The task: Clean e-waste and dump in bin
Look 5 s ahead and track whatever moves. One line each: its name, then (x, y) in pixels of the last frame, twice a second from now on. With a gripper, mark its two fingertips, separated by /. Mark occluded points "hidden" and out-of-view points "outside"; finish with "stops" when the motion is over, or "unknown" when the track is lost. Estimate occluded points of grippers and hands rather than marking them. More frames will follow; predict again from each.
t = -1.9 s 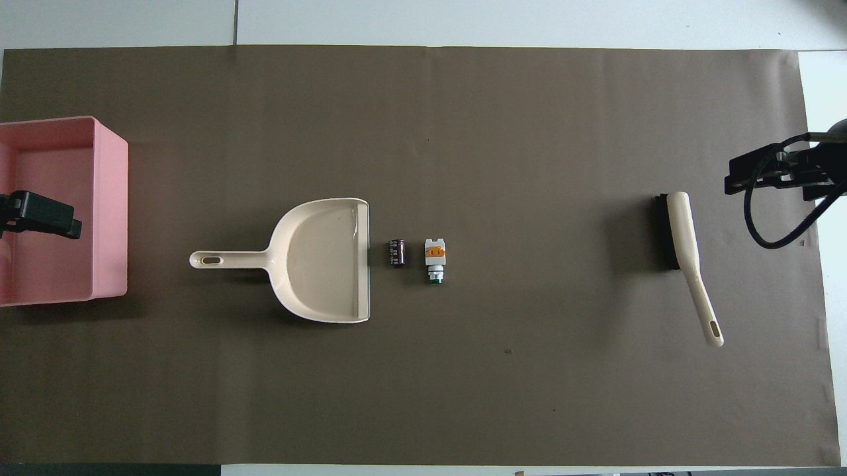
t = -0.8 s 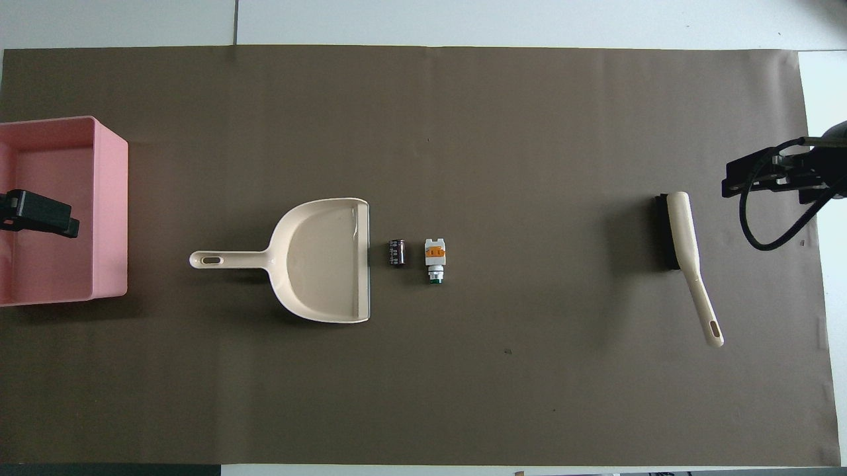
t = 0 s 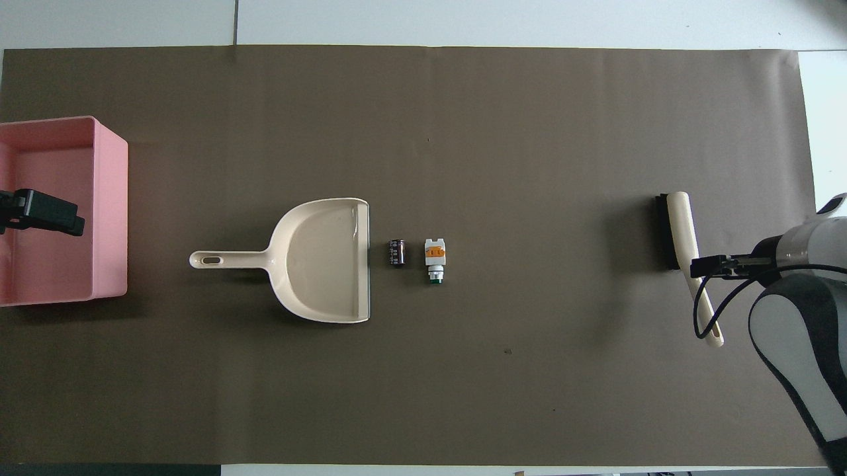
beige hand brush with black bristles: (687, 262) (687, 262) (687, 262) (687, 262) (682, 262) (658, 250) (576, 270) (511, 278) (455, 289) (389, 301) (358, 299)
robot's left gripper: (74, 226)/(0, 223) (124, 240)/(76, 204) (191, 245)/(170, 197) (227, 274)/(219, 227) (240, 284)/(236, 240) (250, 283)/(246, 247) (248, 270)/(245, 254) (239, 262)/(238, 245) (256, 262)/(256, 245) (255, 261)/(256, 245) (264, 256)/(265, 240)
robot's right gripper: (747, 272)/(693, 271) (732, 292)/(683, 296) (725, 297)/(680, 301) (717, 298)/(683, 301) (697, 300)/(683, 300) (682, 290)/(667, 290) (588, 315)/(572, 315) (522, 313)/(508, 314) (464, 325)/(451, 326) (393, 347)/(379, 347) (350, 339)/(336, 338)

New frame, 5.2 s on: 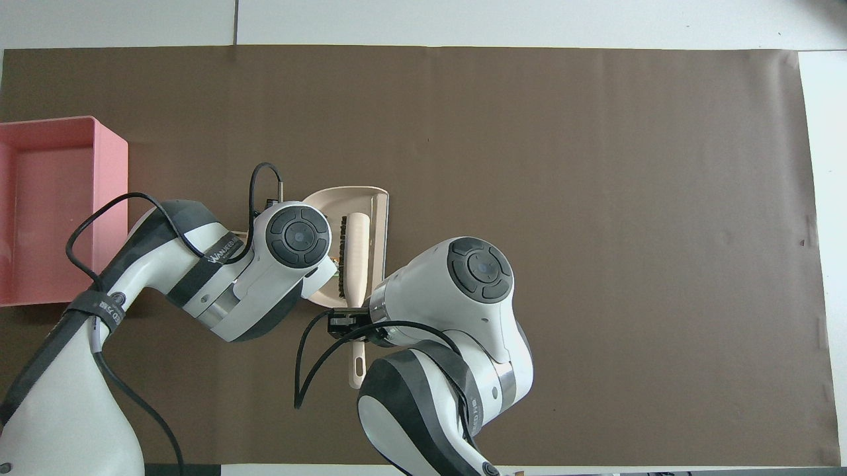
beige dustpan: (312, 246) (296, 237) (226, 219) (112, 197) (12, 190) (0, 201) (0, 195) (0, 203) hidden (9, 188) (75, 188)
beige hand brush with black bristles: (356, 295) (439, 278) (603, 242) (689, 238) (686, 252) (681, 254) stops
black capacitor: hidden (298, 215) (229, 197) (120, 178) (24, 172) hidden hidden hidden hidden hidden hidden
white and orange push-button switch: hidden (312, 258) (240, 242) (134, 222) (41, 216) hidden hidden (78, 219) (72, 232) stops
robot's left gripper: (263, 249)/(264, 232) (246, 243)/(247, 226) (174, 224)/(175, 206) (46, 215)/(45, 195) outside outside outside outside outside outside outside
robot's right gripper: (362, 336)/(348, 335) (442, 324)/(426, 323) (627, 282)/(611, 281) (706, 278)/(692, 278) (699, 292)/(685, 292) (698, 293)/(684, 294) (703, 293)/(682, 295) (750, 249)/(696, 254) (803, 213)/(737, 208) outside/(781, 186) (833, 199)/(758, 185)

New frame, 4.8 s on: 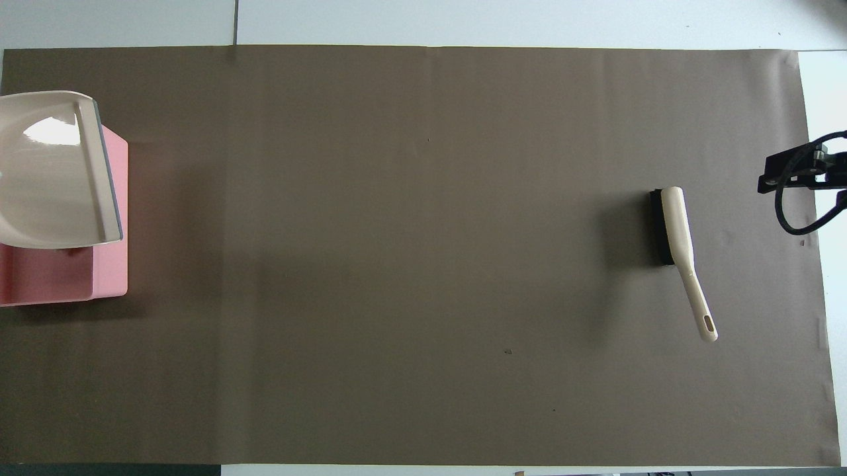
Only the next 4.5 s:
beige dustpan: (23, 176) (179, 211) (258, 232) (270, 233) stops
robot's left gripper: outside (109, 215)/(111, 196) (204, 234)/(206, 217) (220, 234)/(222, 218) (204, 237)/(204, 208) (141, 249)/(117, 203) (128, 245)/(79, 221) (94, 217)/(33, 207) (74, 210)/(7, 208) (66, 221)/outside
robot's right gripper: (840, 198)/(766, 184) (830, 198)/(755, 184) (823, 197)/(748, 185) (824, 198)/(747, 187) (828, 199)/(751, 188) (826, 199)/(749, 188) (831, 204)/(753, 194) stops

